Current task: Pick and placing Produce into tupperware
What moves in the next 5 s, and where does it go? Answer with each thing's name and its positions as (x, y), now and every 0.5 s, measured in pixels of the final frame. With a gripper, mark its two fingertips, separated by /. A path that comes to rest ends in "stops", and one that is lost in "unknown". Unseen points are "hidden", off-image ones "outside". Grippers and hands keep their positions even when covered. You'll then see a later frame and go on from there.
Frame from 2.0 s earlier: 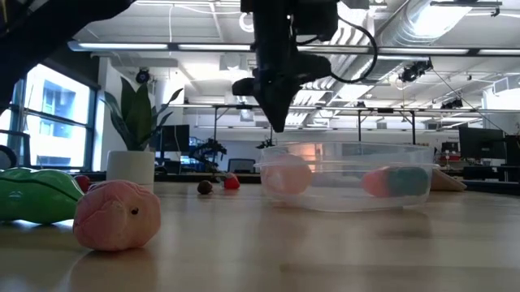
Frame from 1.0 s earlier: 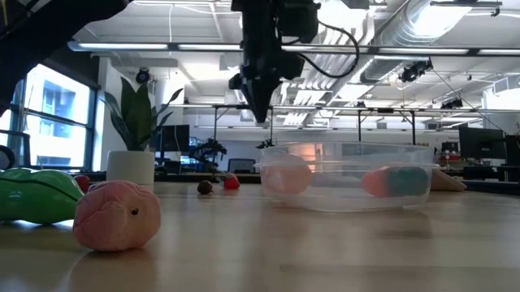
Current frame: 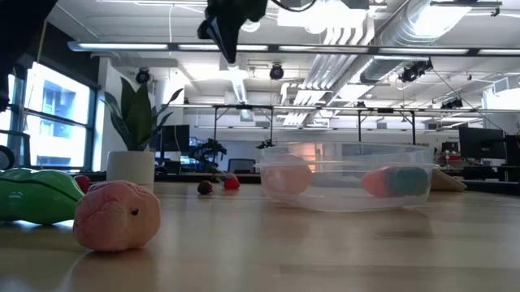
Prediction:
black robot gripper: (229, 63)/(232, 62) (232, 91)/(235, 90) (234, 118)/(237, 118) (236, 146)/(240, 146) (232, 151)/(239, 151) (227, 173)/(233, 173) (228, 178)/(236, 179) (227, 181)/(233, 182) (225, 184)/(231, 186) stops

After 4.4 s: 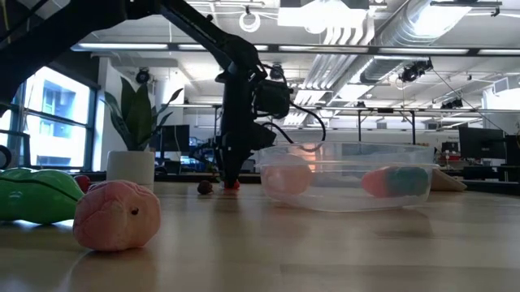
red toy strawberry: (230, 182) (230, 182) (230, 182) (236, 170) (269, 112) (301, 54) (337, 36) (332, 127) (318, 158) (300, 163) (288, 164)
clear plastic container: (347, 176) (347, 176) (347, 176) (347, 176) (347, 176) (347, 176) (347, 176) (347, 176) (346, 176) (327, 175) (306, 175)
toy peach: (287, 175) (287, 175) (287, 175) (287, 175) (287, 175) (287, 175) (287, 175) (287, 175) (287, 175) (273, 175) (261, 174)
orange and green plush carrot: (396, 182) (396, 182) (396, 182) (396, 182) (396, 182) (396, 182) (396, 182) (396, 182) (395, 182) (373, 181) (348, 180)
black robot gripper: (225, 185)/(231, 187) (227, 185)/(232, 187) (228, 185)/(232, 187) (235, 173)/(240, 174) (267, 114)/(273, 113) (299, 55)/(306, 51) (335, 36)/(344, 31) (329, 130)/(338, 130) (314, 162)/(322, 163) (296, 167)/(303, 167) (285, 168)/(291, 169)

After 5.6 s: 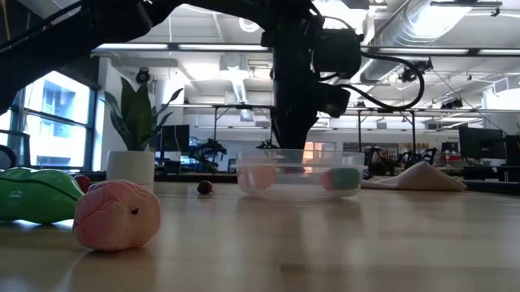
red toy strawberry: (292, 165) (289, 169) (289, 169) (288, 174) (289, 180) stops
black robot gripper: (290, 169)/(295, 170) (287, 172)/(292, 174) (286, 172)/(291, 174) (285, 172)/(292, 174) (280, 166)/(288, 168) (268, 145)/(276, 145) (248, 114)/(257, 110) (221, 79)/(228, 76) (180, 130)/(195, 127) (197, 149)/(213, 148) (195, 161)/(213, 161)

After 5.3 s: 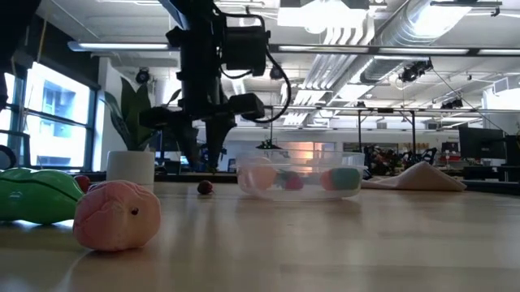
red toy strawberry: (290, 181) (290, 181) (290, 181) (290, 181) (290, 181) (290, 181) (291, 181) (301, 181) stops
small dark round fruit: (205, 187) (209, 187) (213, 187) (213, 187) (212, 187) (212, 187) (223, 187) (230, 187) stops
clear plastic container: (300, 174) (300, 174) (300, 174) (300, 174) (300, 174) (300, 174) (301, 174) (312, 175) stops
toy peach: (258, 174) (258, 174) (258, 174) (258, 174) (258, 174) (258, 174) (258, 174) (269, 174) stops
orange and green plush carrot: (340, 179) (340, 179) (340, 179) (340, 179) (340, 179) (340, 179) (341, 179) (352, 179) stops
black robot gripper: (194, 169)/(213, 169) (196, 179)/(214, 179) (197, 190)/(215, 190) (201, 186)/(219, 185) (205, 182)/(223, 180) (206, 181)/(224, 179) (208, 186)/(226, 186) (221, 187)/(239, 186) (225, 189)/(243, 187) (226, 191)/(244, 189) (227, 193)/(245, 191)

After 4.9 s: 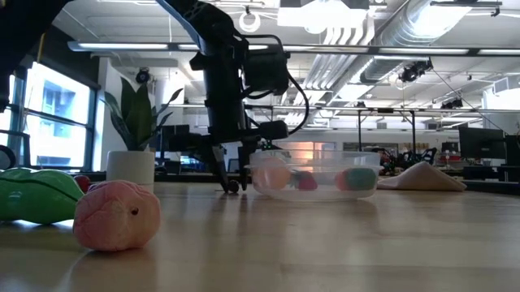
small dark round fruit: (233, 187) (233, 187) (233, 187) (233, 187) (238, 148) (243, 99) (254, 103) (269, 141) (277, 167) (274, 174) (273, 184)
black robot gripper: (227, 193)/(245, 191) (227, 193)/(245, 191) (227, 193)/(243, 191) (229, 192)/(241, 191) (233, 153)/(243, 153) (238, 103)/(246, 106) (249, 107)/(257, 110) (265, 146)/(274, 148) (273, 171)/(282, 172) (269, 175)/(278, 176) (267, 165)/(279, 166)

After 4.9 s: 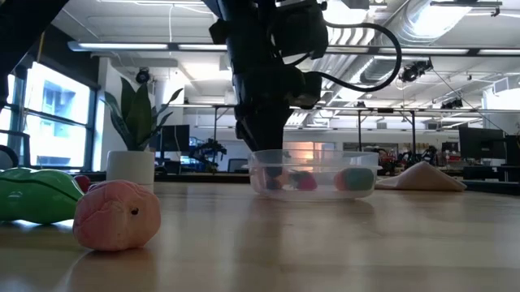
black robot gripper: (266, 175)/(279, 177) (270, 127)/(279, 125) (224, 127)/(231, 124) (166, 139)/(172, 137) (117, 145)/(123, 144) (88, 144)/(96, 144) (88, 150)/(93, 151) (78, 159)/(83, 160) (79, 164)/(85, 165) (80, 168)/(88, 171) (81, 172)/(89, 175)

